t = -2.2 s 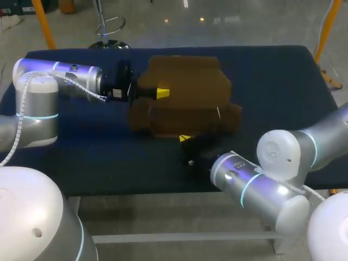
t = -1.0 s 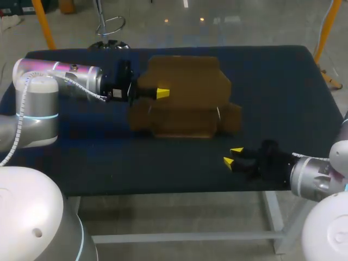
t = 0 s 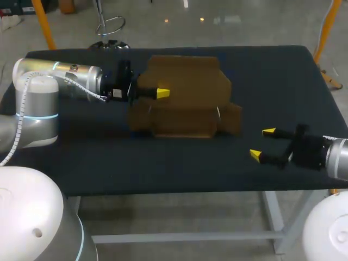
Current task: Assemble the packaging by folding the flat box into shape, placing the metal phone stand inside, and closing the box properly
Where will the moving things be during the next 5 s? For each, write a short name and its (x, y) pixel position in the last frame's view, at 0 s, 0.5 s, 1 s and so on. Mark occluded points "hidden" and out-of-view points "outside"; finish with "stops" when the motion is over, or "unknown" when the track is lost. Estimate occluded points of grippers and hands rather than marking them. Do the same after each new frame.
robot's right gripper: (261, 142) (257, 131) (244, 122) (237, 120) (234, 121) (231, 125) (225, 128) (221, 128) (216, 129) (216, 129) (225, 134)

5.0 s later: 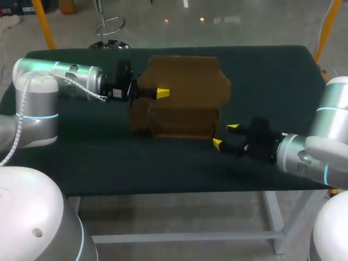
robot's right gripper: (225, 134) (240, 134) (243, 129) (241, 128) (238, 128) (235, 127) (228, 127) (222, 126) (219, 126) (216, 127) (214, 127)

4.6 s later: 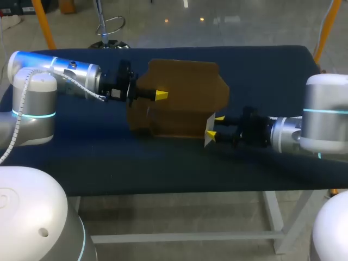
brown cardboard box: (179, 101) (178, 100) (178, 100) (178, 99) (178, 99) (177, 98) (177, 98) (177, 99) (177, 103) (179, 110) (186, 109)
robot's left gripper: (163, 94) (163, 94) (162, 94) (162, 94) (162, 93) (162, 93) (162, 93) (162, 93) (159, 91) (143, 88) (128, 91)
robot's right gripper: (215, 127) (213, 127) (211, 126) (211, 125) (210, 123) (210, 121) (211, 120) (212, 118) (214, 115) (216, 115) (222, 114)

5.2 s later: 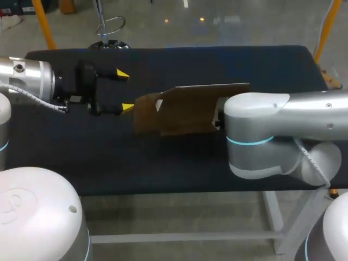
brown cardboard box: (190, 109) (196, 107) (202, 104) (205, 98) (201, 97) (194, 99) (189, 101) (187, 104) (187, 106) (181, 109) (180, 116)
robot's left gripper: (125, 91) (119, 103) (115, 105) (116, 106) (113, 109) stops
robot's right gripper: (223, 112) (225, 110) (223, 111) (226, 111) (230, 118) (226, 121) (225, 127) (226, 132) (226, 131) (223, 134) (223, 140)

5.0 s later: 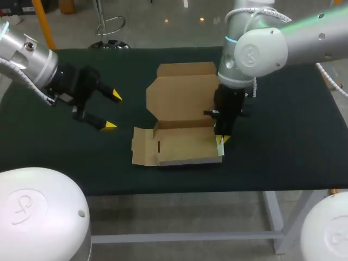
brown cardboard box: (180, 116) (183, 122) (181, 125) (178, 123) (178, 123) (178, 123) (178, 123) (179, 122) stops
robot's right gripper: (223, 140) (226, 144) (223, 146) (221, 146) (220, 146) (220, 145) (220, 146) (220, 146) (221, 147) (221, 146) (222, 145)

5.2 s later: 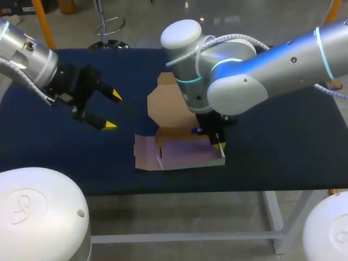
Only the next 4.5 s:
robot's left gripper: (113, 111) (113, 111) (113, 111) (113, 111) (113, 111) (113, 110) (117, 114) (117, 128) (113, 127) (121, 131)

